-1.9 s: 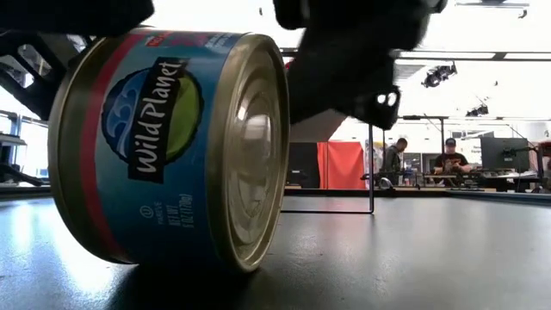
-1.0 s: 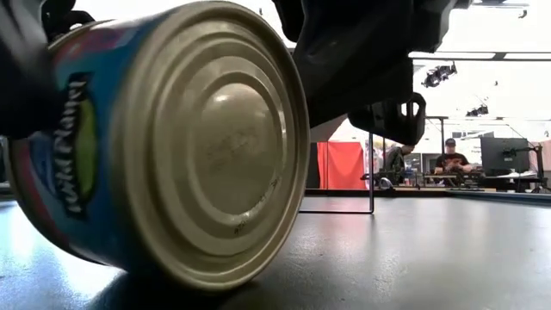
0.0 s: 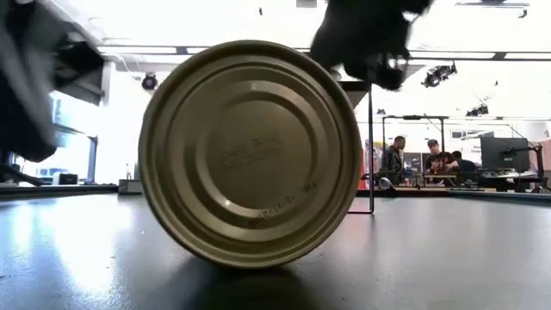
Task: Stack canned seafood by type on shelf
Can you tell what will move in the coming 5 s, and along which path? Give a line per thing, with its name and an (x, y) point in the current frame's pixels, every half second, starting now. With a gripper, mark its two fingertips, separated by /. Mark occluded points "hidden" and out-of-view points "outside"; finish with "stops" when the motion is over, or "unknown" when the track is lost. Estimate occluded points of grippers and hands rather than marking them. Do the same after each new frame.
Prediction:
blue Wild Planet can: (251, 153) (266, 155) (263, 154) (260, 143) (241, 99) hidden hidden (313, 34) stops
left gripper: (39, 155)/(53, 152) outside outside outside outside outside outside (67, 22)/(191, 29) (56, 13)/(179, 23) (47, 9)/(167, 33) (43, 7)/(161, 38)
right gripper: (310, 69)/(316, 71) (286, 7)/(288, 14) (273, 58)/(257, 59) (316, 126)/(286, 102) (254, 73)/(258, 77) outside outside (313, 34)/(310, 38) stops

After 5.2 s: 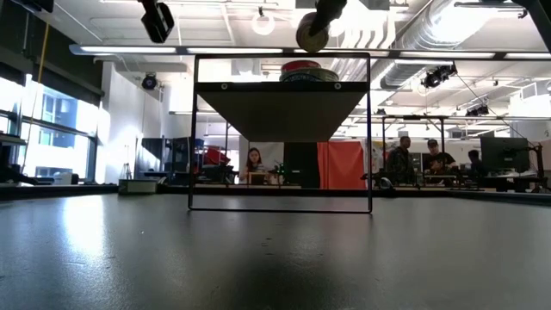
blue Wild Planet can: (313, 34) (299, 53) (299, 65) hidden hidden hidden hidden hidden hidden hidden hidden
left gripper: (43, 7)/(161, 40) (43, 7)/(159, 43) (43, 8)/(159, 44) (43, 9)/(158, 47) (43, 9)/(158, 48) (43, 10)/(158, 49) (43, 11)/(157, 50) (44, 11)/(157, 48) (47, 10)/(157, 43) (60, 6)/(164, 34) (162, 1)/(200, 11)
right gripper: (312, 34)/(309, 39) (301, 53)/(299, 57) (309, 65)/(303, 68) (311, 68)/(305, 71) (310, 68)/(304, 71) (309, 68)/(303, 71) (306, 66)/(301, 71) (299, 59)/(295, 66) (287, 48)/(285, 56) (255, 27)/(266, 32) outside

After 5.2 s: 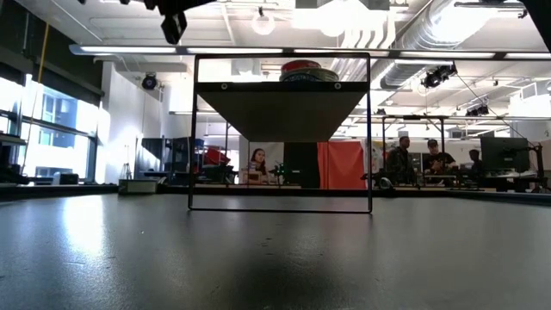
green seafood can: (139, 187) (139, 187) (139, 187) (139, 187) (139, 187) (120, 188) (88, 191) (17, 195) (23, 206) (55, 213) (128, 214)
left gripper: (211, 0)/(217, 0) (205, 52)/(208, 50) (155, 136)/(158, 136) (145, 155)/(148, 155) (139, 173)/(143, 173) (119, 180)/(124, 180) (86, 179)/(93, 179) (0, 178)/(12, 178) (3, 173)/(21, 173) (63, 138)/(82, 136) (211, 59)/(224, 52)
right gripper: outside outside (294, 10)/(308, 19) (319, 50)/(325, 52) (343, 46)/(346, 46) (348, 27)/(351, 28) (340, 18)/(344, 19) outside outside outside (340, 0)/(349, 0)

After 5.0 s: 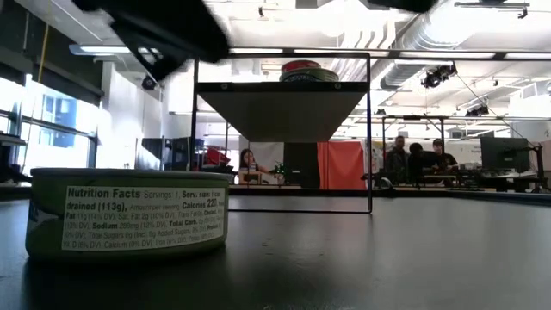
green seafood can: (128, 214) (129, 214) (129, 214) (129, 214) (89, 151) (73, 152) (34, 149) (12, 147) (10, 147) hidden (288, 15)
left gripper: (211, 59)/(224, 52) (162, 96)/(174, 90) (112, 133)/(125, 127) (63, 170)/(75, 165) (22, 159)/(39, 155) (47, 129)/(65, 129) outside outside outside outside outside
right gripper: (340, 0)/(349, 0) (308, 68)/(312, 65) (276, 135)/(276, 131) (244, 203)/(239, 196) (165, 72)/(172, 69) (189, 0)/(245, 4) outside (47, 54)/(87, 82) (17, 108)/(59, 107) outside (288, 7)/(288, 15)

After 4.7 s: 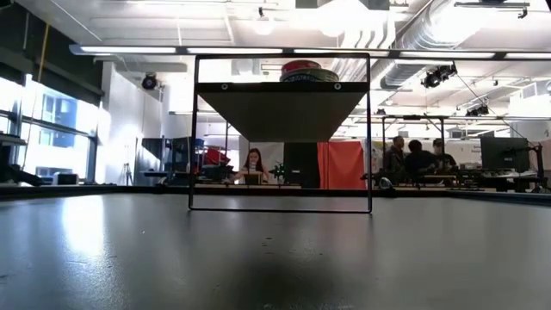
green seafood can: hidden (288, 15) (299, 43) (303, 52) (304, 54) (307, 59) stops
left gripper: outside outside outside outside outside outside outside outside outside (94, 1)/(154, 35) (111, 3)/(115, 75)
right gripper: outside (288, 7)/(288, 15) (297, 44)/(296, 48) (301, 55)/(300, 57) (302, 53)/(300, 56) (295, 41)/(296, 49) outside outside (452, 0)/(459, 2) (436, 2)/(433, 9) (421, 7)/(416, 18)

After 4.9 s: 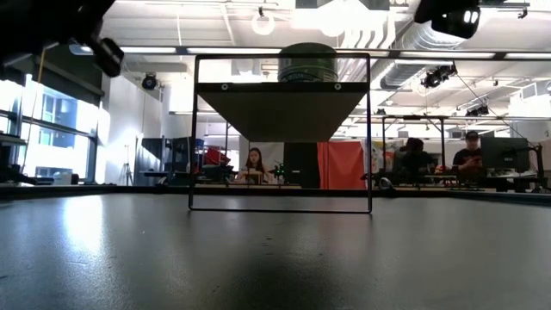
left gripper: (108, 3)/(115, 72) (123, 5)/(112, 85) (124, 6)/(112, 87) (124, 6)/(112, 87) (124, 6)/(112, 87) (124, 6)/(112, 87) (110, 0)/(103, 77) (119, 23)/(114, 66) (127, 45)/(124, 55) (133, 53)/(131, 56) (134, 53)/(132, 57)
right gripper: (422, 9)/(416, 20) (418, 3)/(415, 9) (434, 59)/(431, 64) (465, 86)/(448, 99) (434, 126)/(432, 127) (435, 112)/(433, 114) (439, 64)/(437, 66) (439, 68)/(437, 70) (438, 72)/(437, 74) stops

